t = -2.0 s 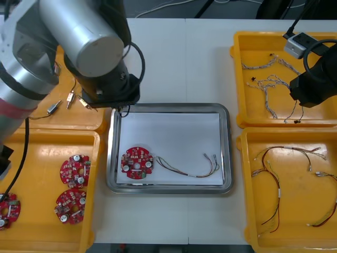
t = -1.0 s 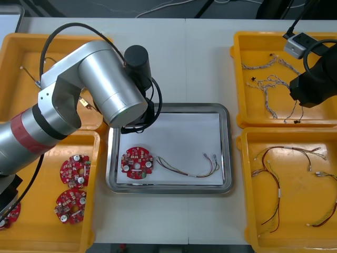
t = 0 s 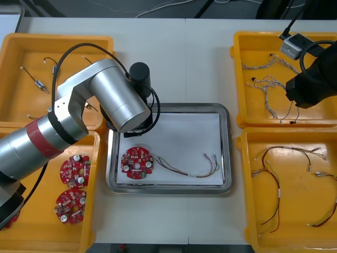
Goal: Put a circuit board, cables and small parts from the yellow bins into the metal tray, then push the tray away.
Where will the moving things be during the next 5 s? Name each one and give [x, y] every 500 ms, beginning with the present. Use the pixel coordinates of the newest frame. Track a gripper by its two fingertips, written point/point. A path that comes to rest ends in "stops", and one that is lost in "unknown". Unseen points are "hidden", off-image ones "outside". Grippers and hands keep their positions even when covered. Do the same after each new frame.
white twisted cable: [280, 94] [279, 94] [272, 94] [251, 97] [210, 117] [190, 133] [190, 140] stops
robot's left gripper: [137, 124]/[131, 125] [142, 124]/[126, 125] [145, 123]/[127, 124] [112, 104]/[93, 108] [72, 87]/[51, 88] [52, 89]/[32, 92] [52, 87]/[33, 90] [55, 90]/[38, 88] [54, 109]/[39, 104] [59, 106]/[46, 100] [63, 111]/[49, 104]
robot's right gripper: [289, 98]/[289, 97] [288, 97]/[288, 97] [285, 97]/[285, 97] [264, 101]/[264, 100] [216, 122]/[216, 121] [192, 131]/[192, 130] [188, 142]/[188, 132] [188, 147]/[189, 130] [210, 133]/[212, 117] [235, 119]/[243, 104] [265, 119]/[280, 109]

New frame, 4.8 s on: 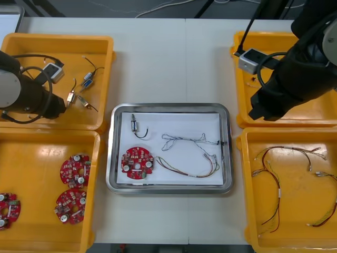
small metal solenoid with wire: [50, 110] [50, 110] [50, 110] [50, 110] [50, 110] [50, 110] [52, 111] [50, 109] [58, 109] [67, 110] [75, 110]
robot's left gripper: [64, 109]/[51, 102] [59, 112]/[46, 106] [55, 107]/[41, 101] [56, 110]/[42, 105] [54, 110]/[41, 104] [58, 111]/[45, 104] [56, 109]/[52, 107] [54, 107]/[50, 106] [42, 96]/[38, 95] [54, 95]/[50, 94] [81, 108]/[76, 107]
robot's right gripper: [252, 117]/[265, 105] [282, 124]/[299, 116] [308, 132]/[328, 133] [321, 143]/outside [323, 145]/outside stops

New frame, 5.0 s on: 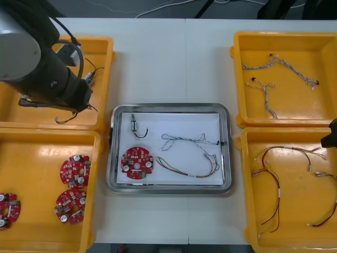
small metal solenoid with wire: [75, 110] [99, 114] [123, 118] [147, 121] [147, 125] hidden hidden [144, 127] stops
robot's left gripper: [81, 108]/[76, 107] [113, 120]/[108, 121] [137, 114]/[133, 115] [149, 115]/[145, 116] [148, 117]/[144, 117] [145, 123]/[141, 122] [153, 125]/[137, 123] [150, 128]/[134, 127] [116, 107]/[96, 107] [57, 93]/[36, 92] [26, 117]/[5, 117]
robot's right gripper: [323, 145]/outside [323, 145]/outside [323, 145]/outside [323, 145]/outside [323, 145]/outside [323, 145]/outside [323, 145]/outside [323, 145]/outside [323, 145]/outside [308, 151]/[329, 151] [275, 156]/[293, 150]

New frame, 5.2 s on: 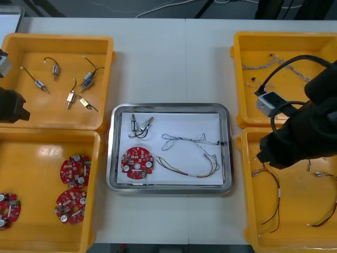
small metal solenoid with wire: [135, 126] [135, 126] [135, 126] [135, 126] [135, 126] [136, 123] [136, 114] [136, 100] [138, 83] [142, 69] [139, 58]
small metal solenoid with wire: [144, 127] [144, 127] [144, 127] [144, 127] [144, 127] [145, 124] [145, 114] [144, 100] [146, 83] [150, 68] [148, 57]
white twisted cable: [189, 142] [189, 142] [189, 142] [189, 142] [189, 142] [189, 139] [189, 130] [187, 111] [189, 92] [192, 78] [189, 66]
metal tray: [170, 149] [170, 149] [170, 149] [170, 149] [170, 148] [170, 146] [170, 136] [170, 117] [174, 97] [176, 83] [174, 71]
round red circuit board: [137, 163] [137, 163] [137, 163] [137, 163] [137, 163] [137, 159] [137, 149] [140, 133] [143, 114] [147, 98] [145, 86]
red, yellow and black cable: [190, 168] hidden hidden hidden [190, 168] [189, 166] [189, 155] [189, 135] [192, 115] [193, 99] [190, 86]
robot's left gripper: [27, 117]/[7, 116] [40, 117]/[21, 117] [41, 125]/[23, 125] stops
robot's right gripper: [259, 159]/[275, 150] [216, 174]/[227, 157] [177, 184]/[182, 165] [167, 194]/[170, 175] [168, 200]/[169, 182] [168, 192]/[169, 187] [167, 182]/[168, 177] [173, 157]/[173, 152] [177, 137]/[176, 133] [179, 119]/[178, 115] [176, 105]/[176, 101]

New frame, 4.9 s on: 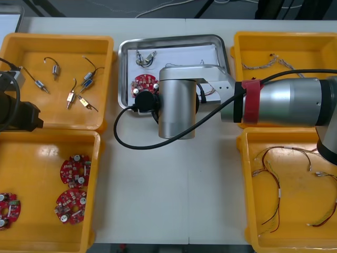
small metal solenoid with wire: [140, 59] [136, 52] [136, 44] [136, 41] stops
small metal solenoid with wire: [148, 59] [144, 51] [145, 43] [145, 40] stops
white twisted cable: [190, 68] [186, 60] [186, 52] [186, 50] [185, 48] hidden hidden hidden hidden [185, 48] [185, 48]
metal tray: [174, 72] [171, 64] [171, 55] [170, 53] stops
round red circuit board: [145, 87] [142, 79] [142, 70] [142, 68] stops
red, yellow and black cable: [191, 88] [187, 79] [187, 69] [187, 67] [186, 65] hidden [186, 65] stops
robot's right gripper: [177, 107]/[177, 103] [174, 97]/[173, 93] [173, 87]/[173, 83] [171, 82]/[171, 79] [172, 90]/[172, 74] [176, 93]/[175, 77] [184, 105]/[191, 89] [211, 112]/[226, 100] [251, 119]/[271, 112] [285, 130]/[306, 128] [317, 137]/outside

